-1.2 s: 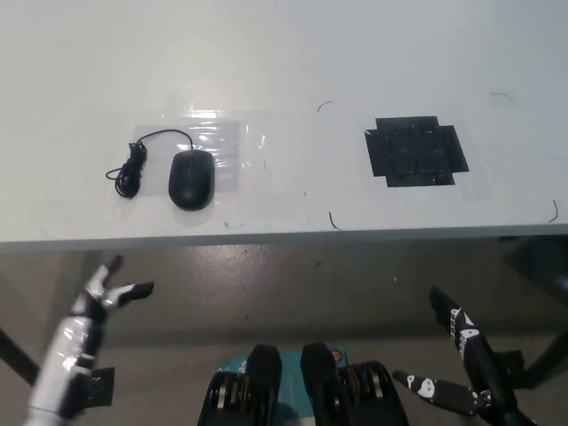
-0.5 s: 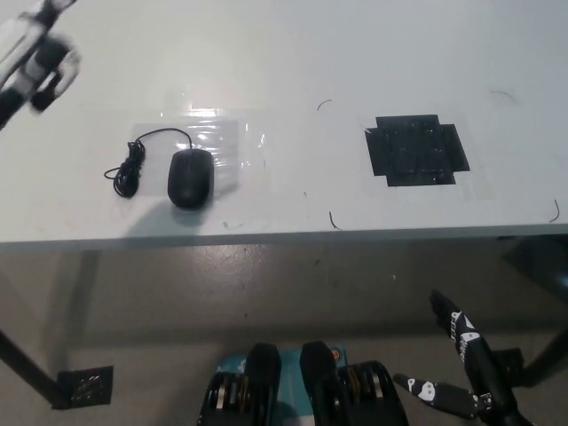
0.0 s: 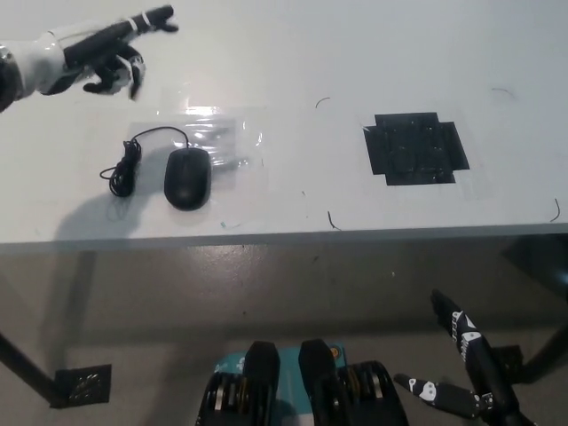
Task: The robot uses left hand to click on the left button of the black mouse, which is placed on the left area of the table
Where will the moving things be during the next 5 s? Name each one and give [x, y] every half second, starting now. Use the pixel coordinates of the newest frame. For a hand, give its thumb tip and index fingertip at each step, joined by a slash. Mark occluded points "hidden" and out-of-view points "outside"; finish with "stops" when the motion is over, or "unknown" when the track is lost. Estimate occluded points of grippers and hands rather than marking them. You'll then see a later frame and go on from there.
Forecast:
left robot hand: [171, 11]/[177, 28] [182, 31]/[161, 59] [207, 59]/[178, 89] [214, 93]/[182, 120] [214, 117]/[177, 139] [215, 136]/[174, 155] [226, 129]/[185, 151] [220, 124]/[178, 144] [224, 122]/[182, 140] [239, 137]/[196, 150] [240, 142]/[199, 154]
right robot hand: [395, 377]/[435, 291] [399, 374]/[438, 286] [400, 371]/[438, 282] [399, 367]/[437, 277] [399, 365]/[437, 274] [399, 365]/[438, 273] [400, 365]/[438, 273] stops

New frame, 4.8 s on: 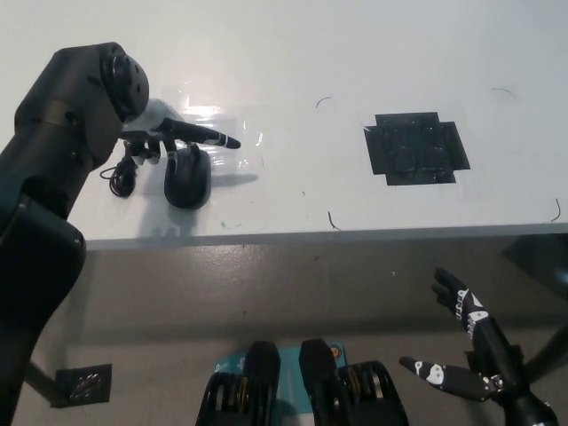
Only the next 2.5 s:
left robot hand: [240, 146]/[196, 156] [241, 136]/[202, 151] [264, 37]/[245, 66] [268, 60]/[265, 83] outside [162, 417]/[194, 365]
right robot hand: [400, 360]/[438, 270] [401, 360]/[438, 269] [402, 369]/[439, 279] [405, 389]/[440, 301] [411, 416]/[441, 329] [416, 424]/[442, 343]

